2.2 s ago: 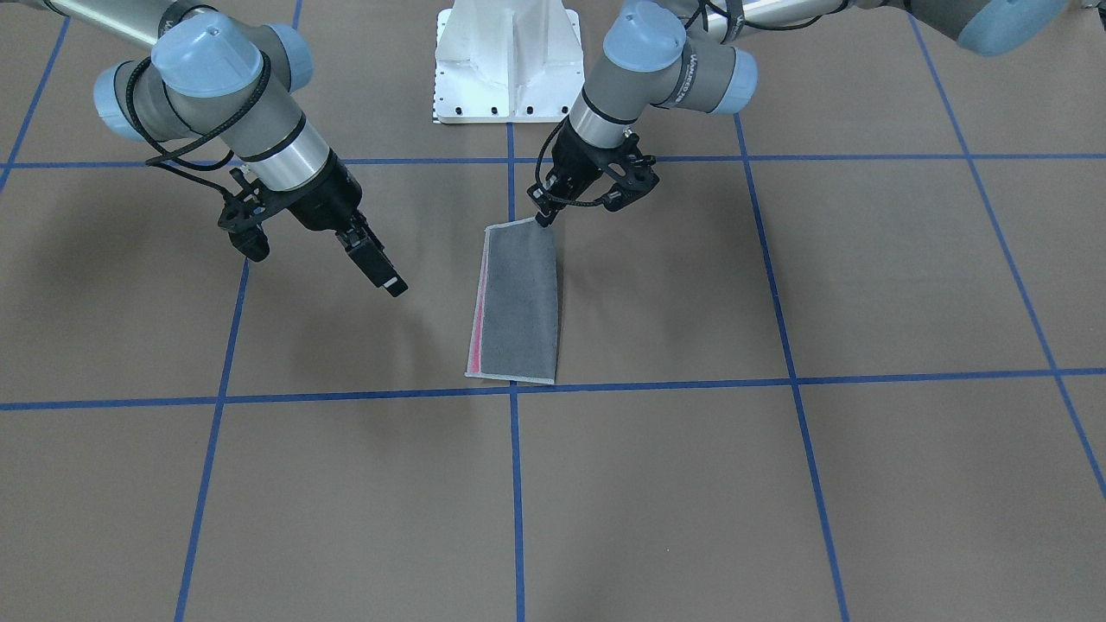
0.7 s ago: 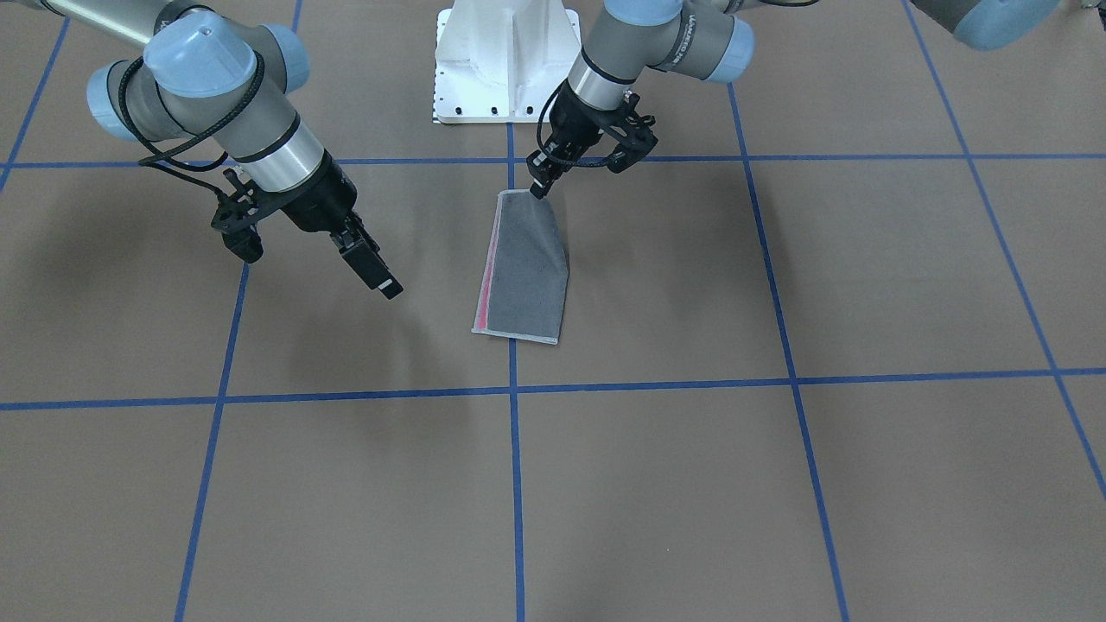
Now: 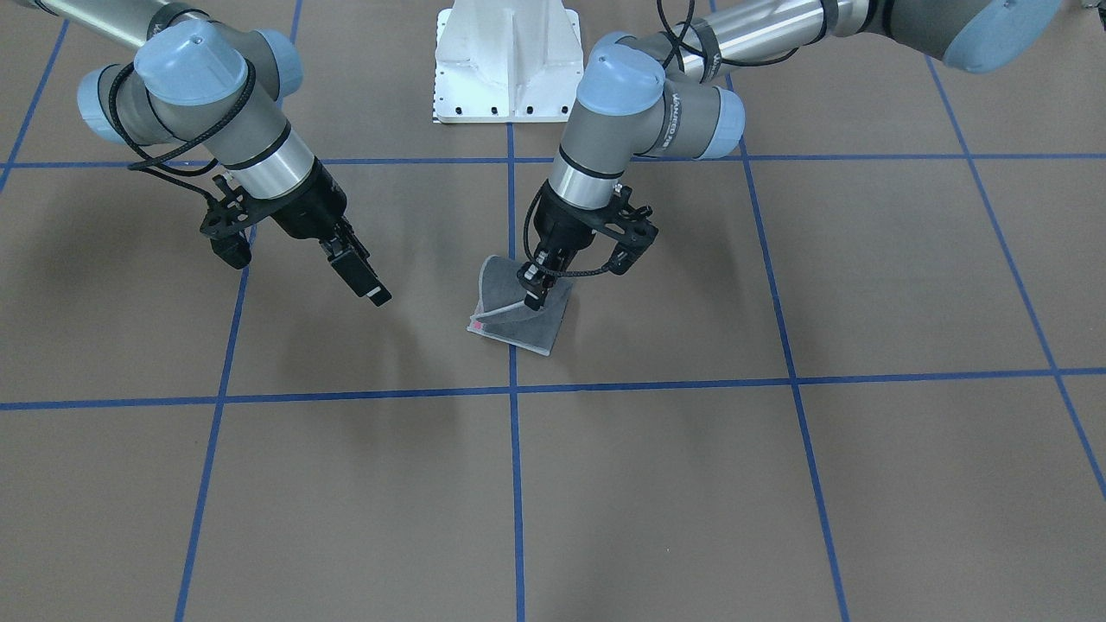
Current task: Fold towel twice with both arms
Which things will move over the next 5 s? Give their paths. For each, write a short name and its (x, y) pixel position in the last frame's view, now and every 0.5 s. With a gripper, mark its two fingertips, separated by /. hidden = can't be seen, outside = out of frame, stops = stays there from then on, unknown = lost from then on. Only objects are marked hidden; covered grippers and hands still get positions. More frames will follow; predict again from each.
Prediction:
grey and pink towel: (522, 306) (524, 322) (525, 332) stops
robot's left gripper: (530, 302)/(529, 303) (529, 352)/(528, 352) (521, 358)/(520, 359) (529, 357)/(513, 374) (548, 346)/(514, 385) (558, 348)/(524, 388) (569, 349)/(537, 392) stops
robot's right gripper: (386, 302)/(366, 262) (384, 307)/(364, 267) (385, 306)/(365, 267) (390, 307)/(369, 267) (412, 344)/(392, 303) (452, 370)/(432, 337) (490, 361)/(468, 336) (497, 373)/(475, 351) (487, 377)/(467, 357) (485, 376)/(469, 359) (482, 370)/(476, 365)

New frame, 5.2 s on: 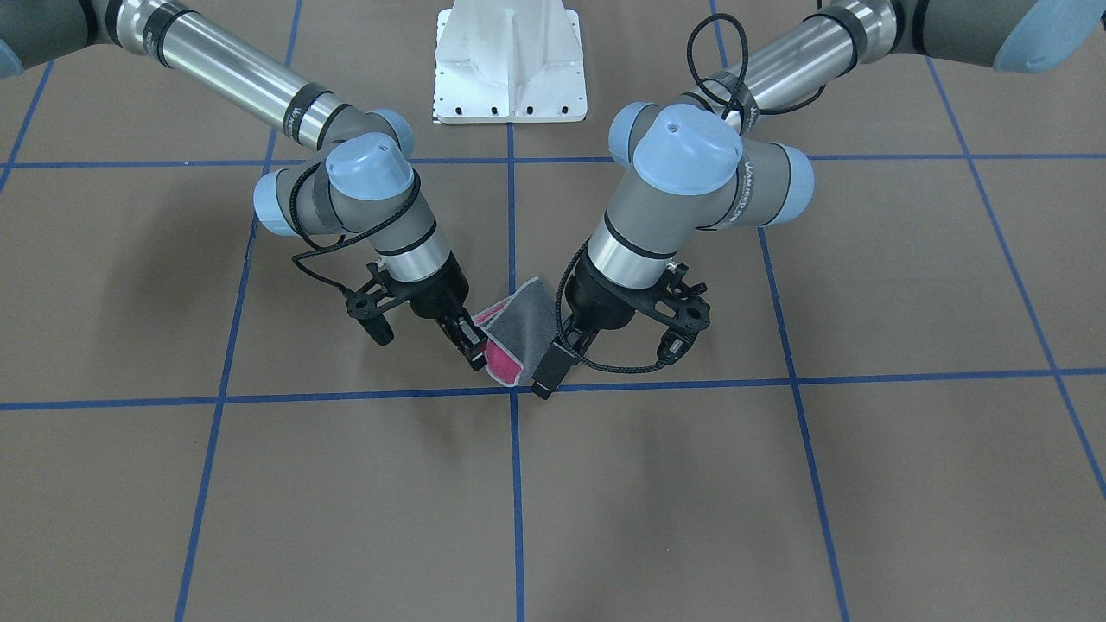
robot's right gripper: (480, 367)/(480, 367) (484, 350)/(484, 350) (477, 323)/(477, 323) (474, 313)/(474, 313) (462, 336)/(462, 336) (467, 342)/(467, 342) (483, 328)/(468, 313) (492, 318)/(464, 288) (497, 332)/(473, 305) (498, 331)/(476, 307) (493, 324)/(486, 317)

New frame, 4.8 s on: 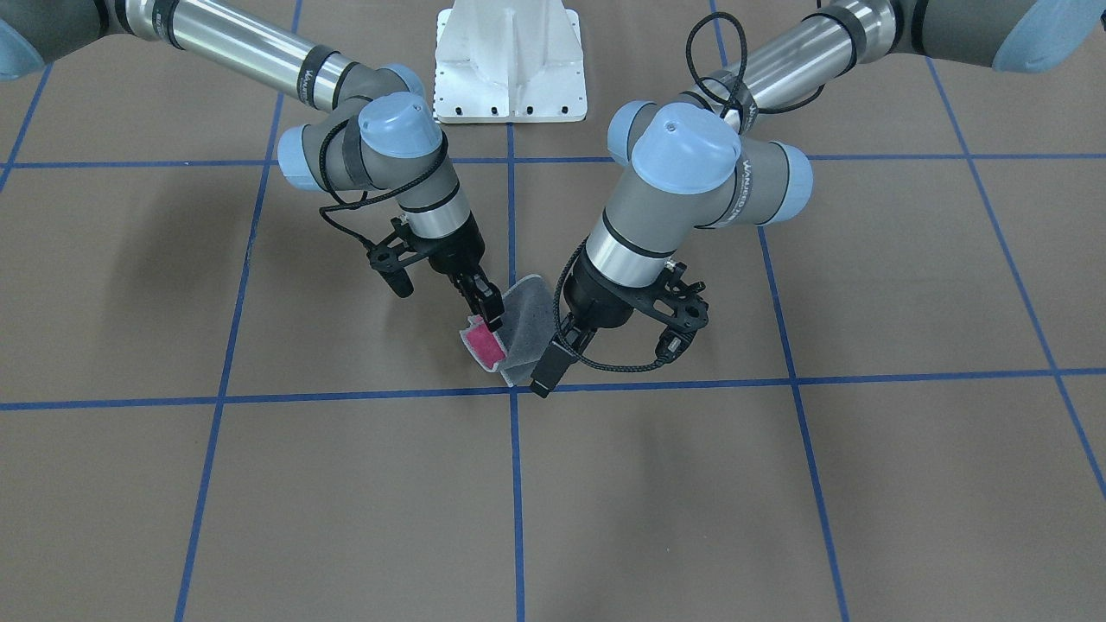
robot's left gripper: (571, 348)/(538, 392) (570, 349)/(538, 392) (570, 348)/(538, 392) (567, 347)/(535, 391) (566, 347)/(534, 390) (568, 347)/(535, 390) (570, 347)/(537, 390) (613, 323)/(573, 354) (759, 300)/(709, 310) (931, 289)/(869, 285) (1073, 261)/(1007, 249)
robot's right gripper: (497, 329)/(479, 310) (491, 319)/(491, 318) (487, 321)/(487, 320) (474, 331)/(473, 331) (466, 339)/(465, 338) (460, 366)/(440, 345) (458, 376)/(427, 342) (403, 380)/(365, 349) (246, 381)/(196, 364) (54, 366)/outside outside

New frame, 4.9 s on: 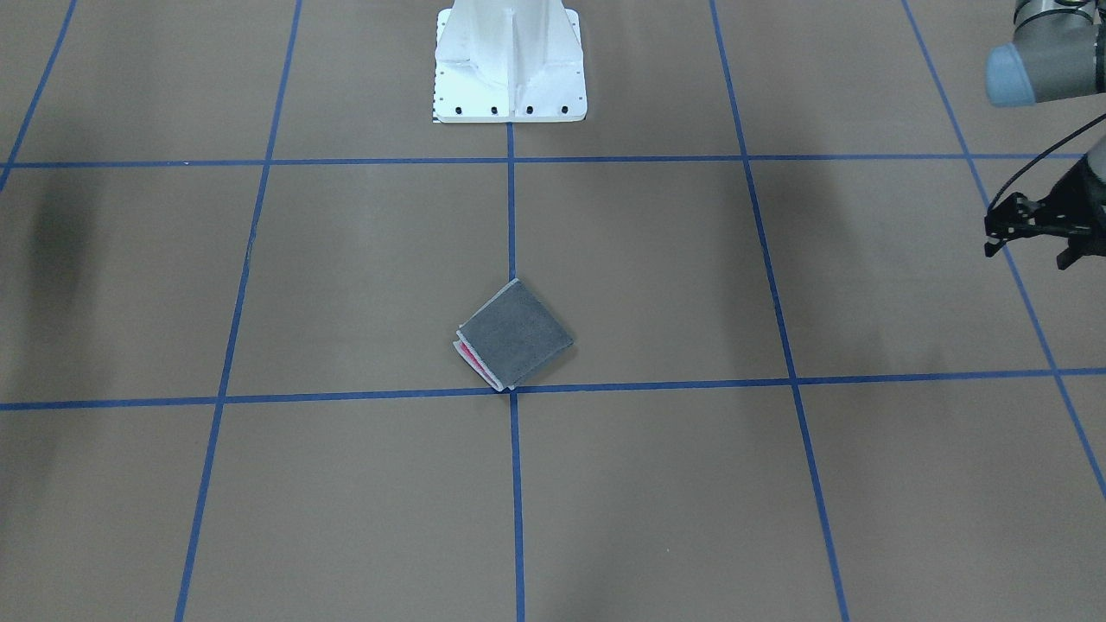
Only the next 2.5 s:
robot's left gripper: (1049, 268)/(982, 256) outside/(1056, 225) outside/(1074, 217) outside/(1096, 201) outside/(1104, 195) outside

